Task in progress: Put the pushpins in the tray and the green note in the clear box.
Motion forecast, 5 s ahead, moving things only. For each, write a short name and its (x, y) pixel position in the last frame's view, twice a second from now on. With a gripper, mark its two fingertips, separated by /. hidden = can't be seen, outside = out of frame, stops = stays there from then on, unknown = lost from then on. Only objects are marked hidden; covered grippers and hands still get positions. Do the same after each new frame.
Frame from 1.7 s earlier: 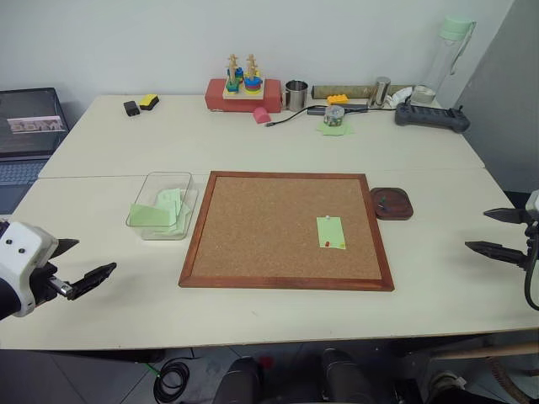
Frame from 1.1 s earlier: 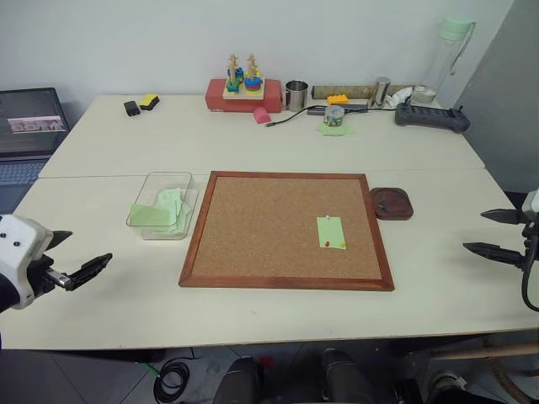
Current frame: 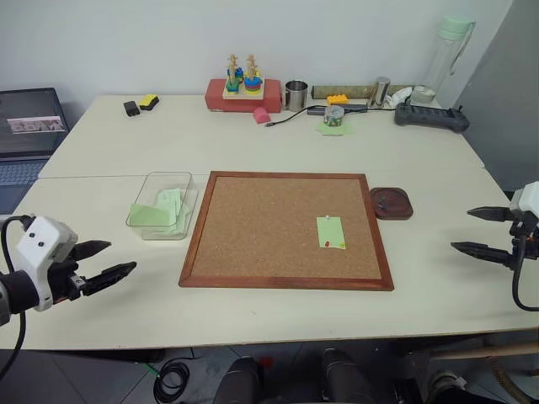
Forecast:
white pushpin: (328, 217) (328, 217) (328, 217) (328, 217) (328, 217) (326, 215) (334, 203) (354, 200) (378, 207) (388, 210) (388, 210)
left gripper: (112, 243)/(136, 263) (186, 239)/(199, 251) (259, 236)/(262, 239) (274, 235)/(275, 237) stops
right gripper: (467, 212)/(451, 244) (416, 202)/(400, 233) (366, 192)/(350, 221) (342, 200)/(330, 222) (330, 208)/(325, 219) (324, 212)/(322, 216) (332, 201)/(330, 204) (352, 196)/(351, 200) (376, 200)/(373, 207) (385, 194)/(372, 213) (357, 223)/(349, 245)

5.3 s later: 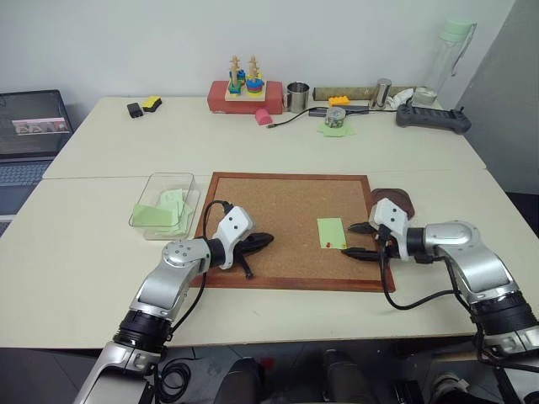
yellow pushpin: (343, 245) (344, 243) (341, 239) (361, 226) (381, 212) hidden (400, 204) (400, 204) (400, 204) hidden hidden
red pushpin: (328, 244) (328, 244) (328, 244) (328, 244) (328, 244) (328, 244) (328, 244) (328, 245) (326, 239) (320, 221) (311, 213)
green paper note: (332, 234) (331, 234) (331, 232) (331, 233) (331, 234) (331, 234) (331, 234) (331, 234) (329, 226) (322, 204) (311, 192)
left gripper: (273, 237)/(274, 238) (273, 237)/(274, 238) (273, 237)/(274, 239) (273, 237)/(274, 239) (273, 237)/(274, 239) (273, 237)/(273, 239) (272, 237)/(273, 239) (272, 238)/(273, 240) (271, 234)/(274, 237) (266, 222)/(273, 228) (276, 208)/(286, 213)
right gripper: (347, 229)/(340, 251) (342, 239)/(340, 243) (339, 236)/(339, 239) (361, 220)/(356, 226) (382, 205)/(374, 213) (379, 198)/(366, 218) (336, 229)/(330, 249) (328, 239)/(324, 249) (323, 237)/(322, 240) (318, 219)/(318, 223) (308, 211)/(309, 215)

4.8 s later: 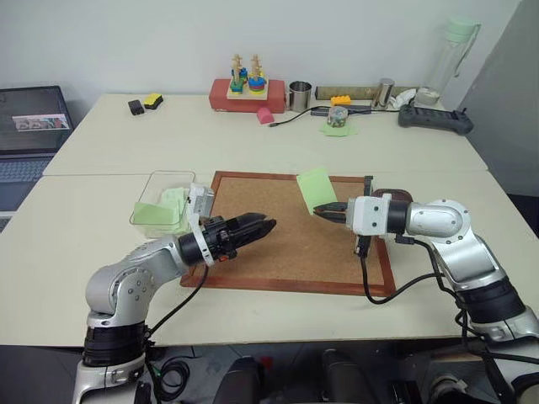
red pushpin: (317, 210) (303, 217) (298, 218) (297, 218) hidden hidden (388, 203) hidden hidden hidden (388, 203)
green paper note: (318, 191) (301, 195) (295, 195) (292, 201) (291, 202) (292, 192) (292, 189) (248, 172) (180, 168) (163, 193) (168, 206)
left gripper: (266, 215)/(276, 222) (291, 196)/(301, 199) (298, 195)/(303, 196) (298, 204)/(299, 205) (296, 205)/(298, 206) (297, 195)/(299, 195) (297, 192)/(299, 193) (254, 175)/(256, 176) (186, 172)/(188, 173) (149, 177)/(167, 179) (135, 186)/(167, 203)
right gripper: (313, 208)/(314, 212) (300, 215)/(300, 218) (295, 215)/(295, 219) (294, 215)/(294, 220) (337, 192)/(337, 196) (384, 188)/(382, 192) (391, 199)/(388, 204) (369, 170)/(359, 195) (337, 157)/(329, 195) (326, 163)/(320, 203) (355, 174)/(347, 214)

